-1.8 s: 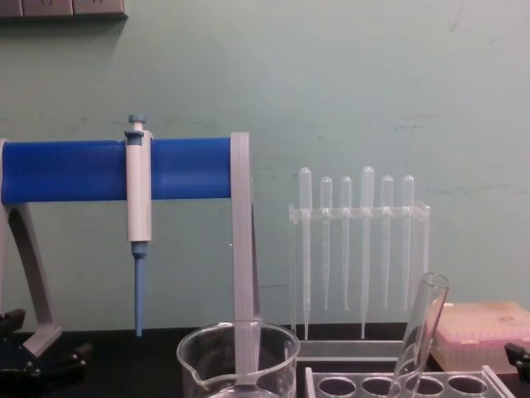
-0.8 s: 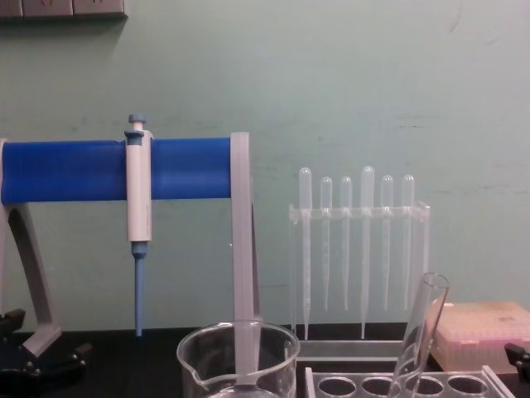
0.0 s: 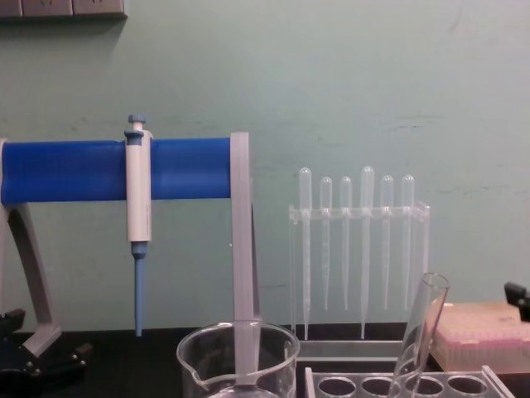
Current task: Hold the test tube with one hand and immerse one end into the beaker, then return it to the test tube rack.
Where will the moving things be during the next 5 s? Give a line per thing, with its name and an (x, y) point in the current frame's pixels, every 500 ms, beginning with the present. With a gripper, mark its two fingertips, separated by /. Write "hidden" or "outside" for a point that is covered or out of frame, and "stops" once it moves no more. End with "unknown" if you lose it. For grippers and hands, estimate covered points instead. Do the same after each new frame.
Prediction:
glass test tube: (406, 381) (406, 381) (406, 381) (406, 381) (406, 381) (406, 381) (406, 381) (406, 380) (406, 366) (406, 295) (403, 227)
robot's right gripper: (512, 294)/outside outside outside (488, 376)/(496, 317) (430, 363)/(441, 311) (403, 354)/(418, 303) (406, 346)/(417, 308) (414, 332)/(418, 319) (417, 323)/(421, 310) (409, 236)/(411, 225) (405, 165)/(406, 157)

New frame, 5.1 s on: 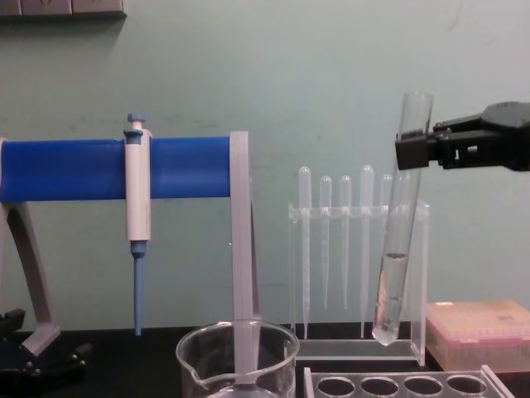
glass test tube: (402, 219) (399, 207) stops
robot's right gripper: (404, 157)/(404, 150) (402, 142)/(402, 136) stops

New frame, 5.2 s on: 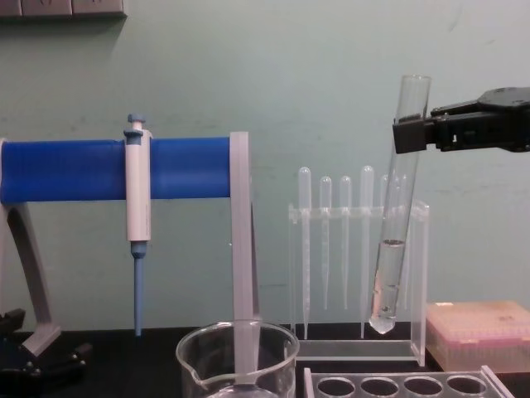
glass test tube: (398, 205) (398, 205) (398, 205) (352, 161) (279, 178) (254, 259) (253, 314) (256, 335) (257, 349) stops
robot's right gripper: (402, 142)/(402, 136) (402, 142)/(402, 136) (402, 142)/(402, 136) (363, 101)/(363, 95) (270, 109)/(273, 103) (253, 211)/(256, 200) (246, 261)/(250, 249) (249, 283)/(254, 272) (249, 300)/(254, 288) stops

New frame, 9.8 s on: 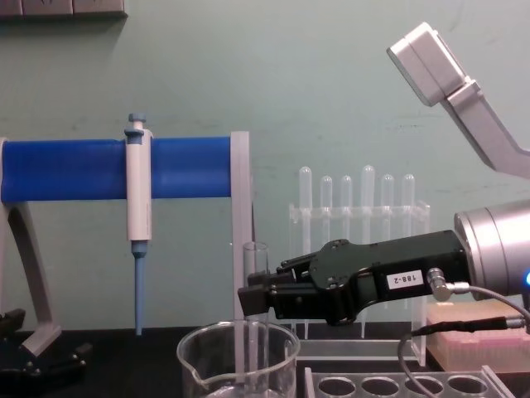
glass test tube: (257, 352) (257, 352) (256, 332) (274, 299) (319, 243) (364, 188) (416, 231) (425, 274) (414, 300) (409, 324) (406, 345)
robot's right gripper: (248, 301)/(253, 289) (248, 301)/(253, 289) (247, 301)/(252, 289) (249, 225)/(255, 215) (264, 104)/(269, 98) (360, 103)/(362, 96) (428, 173)/(427, 163) (432, 217)/(431, 205) (417, 243)/(418, 232) (408, 274)/(410, 262) (408, 297)/(411, 284)

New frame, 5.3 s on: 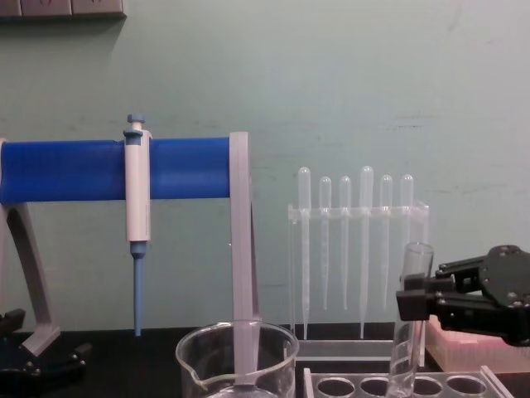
glass test tube: (405, 353) (404, 363) (402, 371) (401, 379) stops
robot's right gripper: (405, 308)/(408, 294) (406, 320)/(408, 306) (406, 324)/(408, 310) (400, 335)/(406, 297) (400, 249)/(414, 211) (459, 165)/(507, 160) (493, 234)/outside (490, 256)/outside (490, 253)/outside stops

